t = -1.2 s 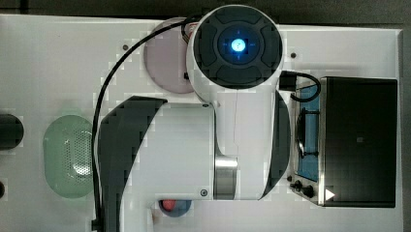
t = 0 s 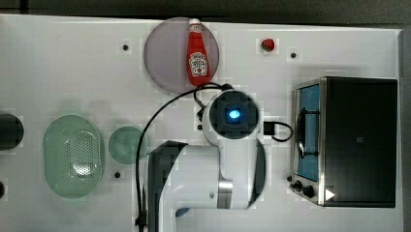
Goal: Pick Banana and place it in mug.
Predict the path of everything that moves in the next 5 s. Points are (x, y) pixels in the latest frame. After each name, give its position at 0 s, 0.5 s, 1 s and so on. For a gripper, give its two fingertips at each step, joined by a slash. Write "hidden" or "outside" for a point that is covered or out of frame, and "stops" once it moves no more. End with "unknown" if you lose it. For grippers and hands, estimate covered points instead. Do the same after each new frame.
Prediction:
peeled yellow toy banana: hidden (212, 128) hidden hidden hidden (207, 121) (175, 132) (136, 153) (139, 147) (149, 146) (167, 143)
gripper: (233, 149)/(210, 124) (227, 158)/(206, 141) (231, 148)/(212, 135) (220, 141)/(211, 136) (223, 150)/(212, 143) (225, 136)/(211, 128) (165, 148)/(151, 139) (122, 168)/(111, 159) (128, 159)/(117, 148) (142, 165)/(122, 145) (152, 162)/(133, 138)

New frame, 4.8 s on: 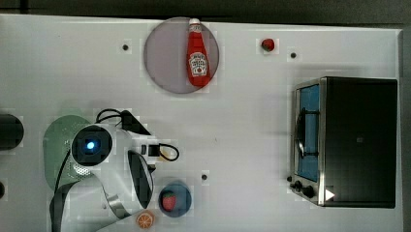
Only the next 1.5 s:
peeled yellow toy banana: (155, 145) (184, 140) hidden (184, 140)
gripper: (147, 163)/(127, 141) (173, 146)/(152, 115) (226, 155)/(204, 117) (264, 166)/(240, 127)

